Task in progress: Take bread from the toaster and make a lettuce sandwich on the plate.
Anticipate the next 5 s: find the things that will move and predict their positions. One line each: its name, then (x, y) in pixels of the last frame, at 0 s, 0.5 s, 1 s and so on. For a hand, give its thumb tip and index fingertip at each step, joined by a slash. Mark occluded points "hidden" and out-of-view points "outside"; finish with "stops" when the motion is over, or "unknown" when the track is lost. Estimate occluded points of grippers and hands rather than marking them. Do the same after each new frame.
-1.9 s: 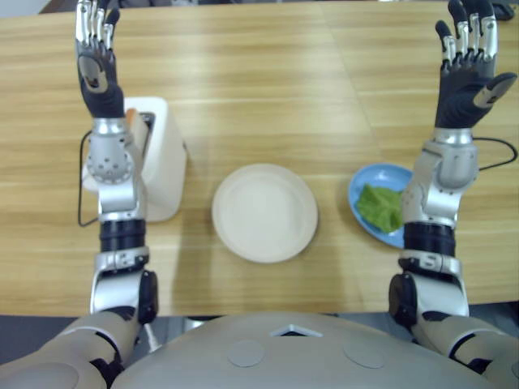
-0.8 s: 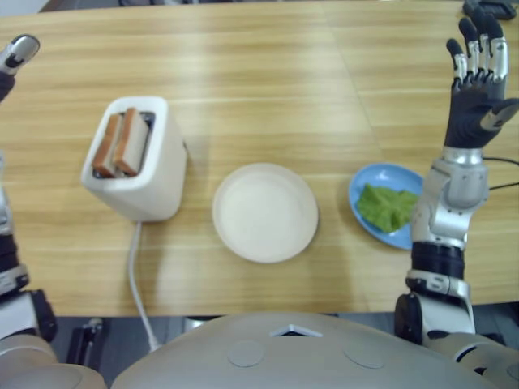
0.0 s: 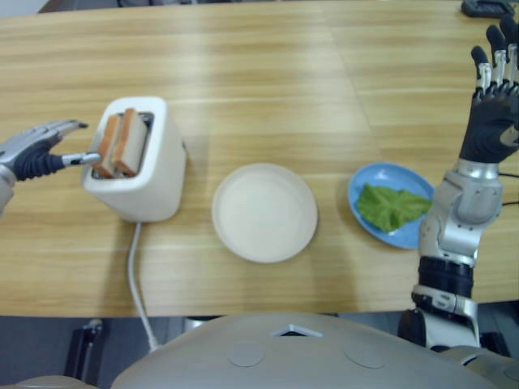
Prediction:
bread slice: (114, 151) (114, 149) (114, 148) (117, 139) (118, 128) (106, 114) (88, 87) (163, 41) (238, 123) (272, 182) (276, 207)
left robot hand: (99, 157)/(86, 126) (106, 163)/(96, 127) (114, 169)/(105, 129) (117, 149)/(107, 116) (117, 123)/(108, 105) (97, 100)/(81, 88) (81, 63)/(58, 42) (157, 16)/(134, 0) (241, 120)/(239, 100) (276, 188)/(283, 169) (272, 219)/(283, 200)
right robot hand: (517, 120)/(517, 22) (517, 127)/(517, 27) (517, 135)/(517, 32) (517, 135)/(517, 35) (517, 136)/(517, 38) (517, 138)/(517, 41) (517, 137)/(517, 39) (517, 135)/(517, 28) stops

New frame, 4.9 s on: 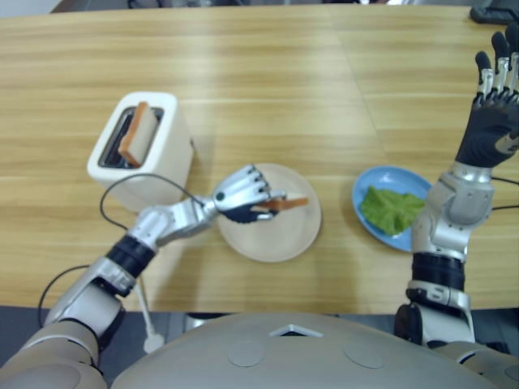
bread slice: (278, 206) (265, 211) (270, 220) (274, 228) (273, 227) (272, 227) (271, 227) (270, 226) stops
green lettuce leaf: (394, 209) (394, 209) (394, 209) (394, 209) (393, 208) (393, 207) (392, 206) (389, 205) (386, 203) (388, 187) (399, 186)
beige plate: (268, 212) (270, 215) (271, 223) (272, 230) (271, 229) (270, 228) (270, 228) (268, 228) stops
blue dish: (398, 208) (398, 208) (398, 208) (398, 208) (398, 207) (398, 206) (397, 205) (394, 203) (391, 201) (392, 183) (401, 181)
left robot hand: (276, 215)/(285, 195) (259, 237)/(275, 220) (259, 237)/(282, 198) (244, 222)/(269, 168) (171, 147)/(179, 103) (97, 72)/(88, 39) (65, 35)/(44, 0) (86, 49)/(63, 0) (92, 55)/(71, 0) (98, 59)/(80, 0) (109, 62)/(93, 0)
right robot hand: (517, 131)/(517, 28) (517, 131)/(517, 30) (517, 129)/(517, 28) (511, 134)/(510, 37) (472, 166)/(467, 87) (433, 199)/(423, 137) (406, 219)/(392, 170) (409, 225)/(393, 178) (398, 225)/(382, 182) (394, 210)/(382, 186) (394, 204)/(384, 189)

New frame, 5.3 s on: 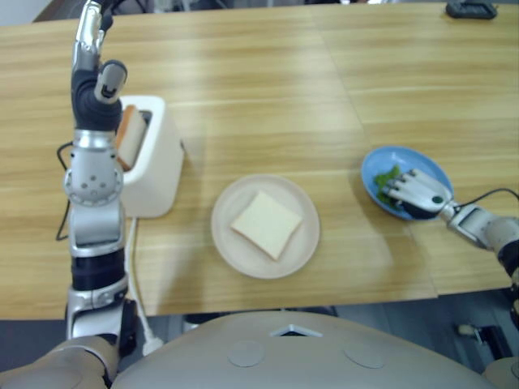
green lettuce leaf: (406, 188) (406, 186) (406, 186) (406, 186) (407, 186) (408, 188) (410, 190) (423, 199) (422, 193) (414, 182) (367, 162)
blue dish: (407, 183) (409, 183) (409, 183) (409, 183) (409, 183) (411, 183) (412, 183) (425, 186) (434, 190) stops
left robot hand: (116, 64)/(102, 0) (122, 66)/(111, 0) (132, 69)/(119, 0) (140, 72)/(126, 1) (146, 75)/(132, 3) (147, 78)/(133, 5) (148, 81)/(135, 6) (152, 83)/(141, 11) (152, 83)/(143, 11) (158, 82)/(147, 9) (170, 78)/(158, 8)
right robot hand: (395, 203)/(384, 190) (395, 202)/(387, 190) (406, 178)/(400, 162) (411, 173)/(408, 146) (399, 205)/(395, 160) (398, 207)/(393, 164) (397, 208)/(391, 169) (399, 199)/(402, 179) (401, 192)/(398, 181) (392, 180)/(389, 167) (345, 160)/(339, 146)

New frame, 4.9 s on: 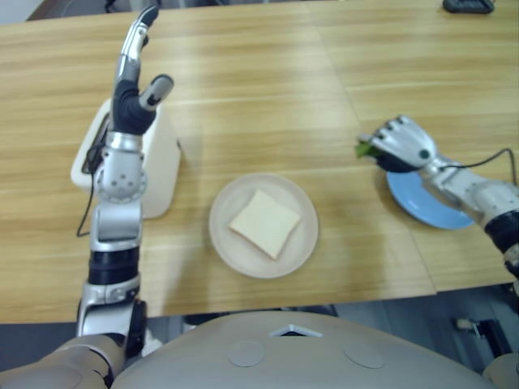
green lettuce leaf: (388, 156) (285, 186) (277, 206) (279, 208) (274, 210) (264, 234) (264, 234) (264, 234) (266, 230) stops
left robot hand: (167, 79)/(155, 8) (180, 74)/(170, 6) (190, 75)/(179, 6) (191, 76)/(182, 9) (197, 79)/(188, 11) (204, 79)/(196, 11) (204, 79)/(196, 11) (203, 81)/(195, 12) (180, 82)/(168, 14) (109, 100)/(96, 46) (104, 118)/(90, 74)
right robot hand: (365, 152)/(359, 139) (266, 189)/(256, 173) (261, 212)/(248, 197) (263, 216)/(251, 200) (257, 217)/(245, 203) (249, 240)/(225, 190) (256, 245)/(232, 199) (272, 233)/(253, 186) (290, 197)/(283, 145) (349, 173)/(370, 111) (362, 173)/(389, 110)

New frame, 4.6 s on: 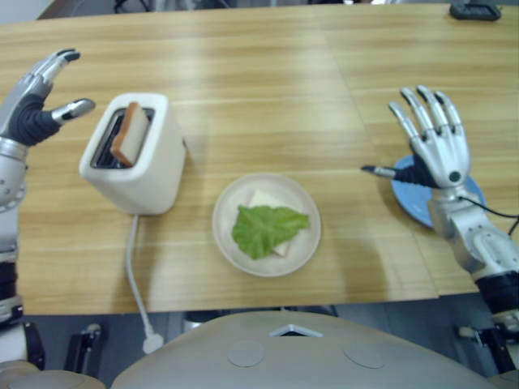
bread slice: (270, 223) (271, 223) (271, 223) (272, 223) (270, 217) (268, 212) (269, 211) (271, 216) stops
bread slice: (131, 141) (134, 141) (137, 141) (140, 141) (146, 132) (149, 124) (145, 116) (142, 105) (131, 82) (141, 59) (195, 94)
green lettuce leaf: (267, 229) (267, 229) (268, 229) (268, 229) (267, 222) (266, 216) (266, 215) (268, 221) stops
beige plate: (267, 224) (267, 224) (268, 224) (268, 224) (267, 218) (266, 212) (267, 211) (268, 217) stops
blue dish: (439, 194) (439, 194) (439, 194) (440, 194) (435, 191) (431, 187) (432, 185) (442, 193) (438, 189) stops
white toaster: (136, 154) (139, 154) (141, 154) (144, 154) (149, 149) (153, 146) (153, 144) (152, 138) stops
left robot hand: (92, 105)/(79, 54) (107, 122)/(92, 79) (122, 139)/(106, 103) (136, 156)/(120, 127) (142, 145)/(129, 118) (145, 133)/(134, 110) (142, 120)/(125, 105) (135, 106)/(117, 89) (119, 76)/(99, 52) (127, 56)/(107, 24) (185, 96)/(181, 68)
right robot hand: (362, 169)/(391, 105) (362, 174)/(389, 111) (361, 180)/(387, 117) (360, 186)/(384, 123) (359, 190)/(383, 128) (357, 193)/(380, 132) (356, 191)/(378, 131) (353, 193)/(374, 132) (346, 195)/(365, 135) (343, 194)/(362, 134) (346, 191)/(367, 130)

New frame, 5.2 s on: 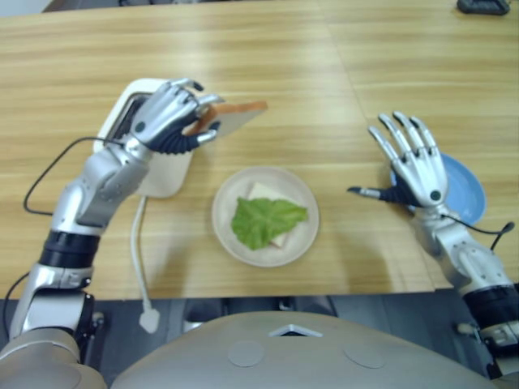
bread slice: (269, 216) (269, 216) (269, 216) (269, 214) (268, 213) (266, 205) (264, 201) (262, 200) stops
bread slice: (225, 119) (242, 141) (260, 162) (267, 177) (271, 186) (271, 184) (270, 192) (266, 194) stops
green lettuce leaf: (266, 221) (266, 221) (266, 221) (265, 220) (263, 218) (263, 210) (262, 206) (259, 203) stops
beige plate: (266, 216) (266, 216) (266, 216) (265, 215) (266, 215) (265, 209) (264, 205) (262, 203) stops
left robot hand: (218, 125)/(223, 100) (236, 147)/(242, 124) (254, 169)/(261, 148) (262, 187)/(271, 165) (267, 197)/(276, 174) (267, 203)/(279, 181) (268, 217)/(281, 197) (267, 224)/(280, 205) (263, 230)/(284, 197) (229, 202)/(247, 144) (202, 164)/(210, 103)
right robot hand: (348, 190)/(370, 128) (331, 195)/(337, 134) (315, 201)/(305, 140) (299, 215)/(278, 161) (294, 216)/(271, 162) (294, 216)/(271, 163) (297, 221)/(276, 172) (296, 230)/(275, 187) (289, 233)/(267, 191) (287, 234)/(265, 192) (307, 198)/(298, 141)

